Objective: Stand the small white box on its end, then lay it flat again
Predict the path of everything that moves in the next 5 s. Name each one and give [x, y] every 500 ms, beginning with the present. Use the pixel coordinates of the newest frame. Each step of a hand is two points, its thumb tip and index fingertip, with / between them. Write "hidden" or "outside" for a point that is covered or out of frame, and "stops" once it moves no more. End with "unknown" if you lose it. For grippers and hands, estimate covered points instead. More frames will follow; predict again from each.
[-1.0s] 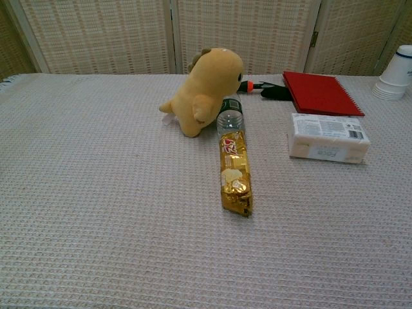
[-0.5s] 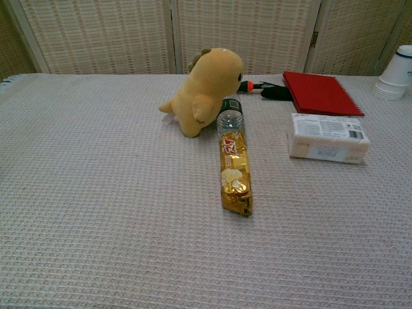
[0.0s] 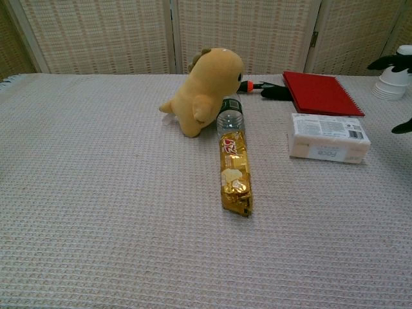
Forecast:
small white tissue pack: [328, 137] [328, 137] [328, 137] [329, 138] [328, 137] [318, 121] [324, 100] [322, 123] [326, 131] [334, 133] [335, 131]
right robot hand: [393, 131]/[368, 68] [314, 145]/[296, 97] [309, 150]/[294, 105] [304, 152]/[290, 112] [301, 148]/[292, 112] [297, 120]/[297, 87] [323, 85]/[326, 57] [322, 110]/[321, 80] [328, 121]/[326, 90] [341, 129]/[337, 92] [342, 130]/[337, 91]

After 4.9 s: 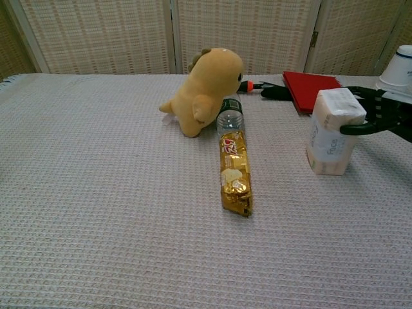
small white tissue pack: [334, 131] [337, 131] [337, 131] [337, 131] [337, 131] [337, 131] [337, 131] [338, 125] [338, 92] [328, 102] [312, 126]
right robot hand: [341, 129]/[337, 91] [346, 133]/[334, 89] [370, 122]/[348, 59] [365, 101]/[333, 43] [344, 111]/[310, 61] [348, 121]/[317, 75] [345, 123]/[319, 85] [346, 116]/[329, 85] [357, 88]/[351, 56] [352, 102]/[348, 70] [338, 128]/[332, 99]

